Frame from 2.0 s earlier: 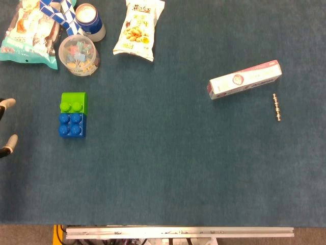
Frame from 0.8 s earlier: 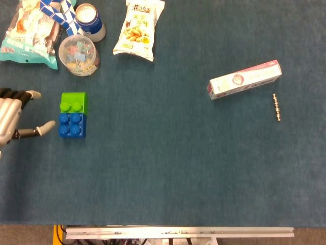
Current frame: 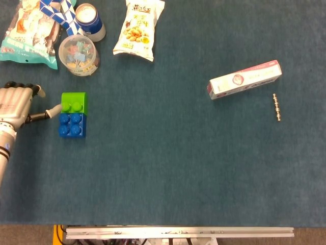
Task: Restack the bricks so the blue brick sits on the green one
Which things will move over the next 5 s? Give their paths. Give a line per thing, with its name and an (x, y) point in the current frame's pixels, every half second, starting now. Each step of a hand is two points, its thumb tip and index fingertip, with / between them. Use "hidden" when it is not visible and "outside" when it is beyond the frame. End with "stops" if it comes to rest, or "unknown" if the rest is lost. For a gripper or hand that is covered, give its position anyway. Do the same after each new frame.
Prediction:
green toy brick: (74, 104) (74, 104) (90, 107) (100, 110) (102, 111) (102, 111) (102, 111) (102, 111) (103, 111) (104, 109) (108, 108)
blue toy brick: (72, 126) (72, 126) (72, 127) (72, 127) (72, 127) (72, 127) (72, 127) (72, 127) (74, 125) (78, 122) (87, 116)
five-fingered robot hand: (61, 107)/(43, 95) (73, 109)/(56, 99) (93, 113)/(77, 101) (103, 120)/(90, 98) (87, 135)/(92, 95) (73, 143)/(87, 100) (66, 142)/(79, 104) (64, 141)/(73, 108) (64, 138)/(70, 110) (66, 134)/(75, 107) (74, 125)/(89, 99)

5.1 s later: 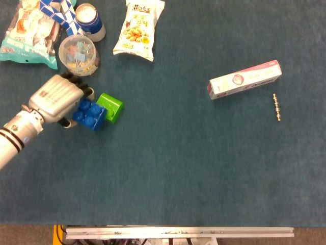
blue toy brick: (90, 114) (102, 108) (105, 106) stops
five-fingered robot hand: (75, 123)/(92, 97) (87, 116)/(105, 91) (90, 113)/(107, 89) (90, 113)/(107, 89) (91, 112)/(108, 87) (91, 111)/(107, 85) (90, 112)/(106, 86) (90, 112)/(106, 87) (92, 113)/(108, 88) (93, 114)/(110, 87) (91, 111)/(110, 79)

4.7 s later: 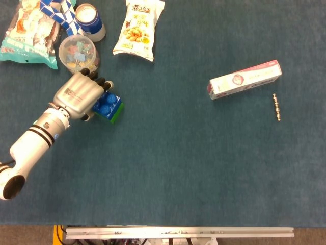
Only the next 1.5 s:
five-fingered robot hand: (93, 114)/(112, 86) (90, 108)/(108, 74) (60, 101)/(68, 60) outside

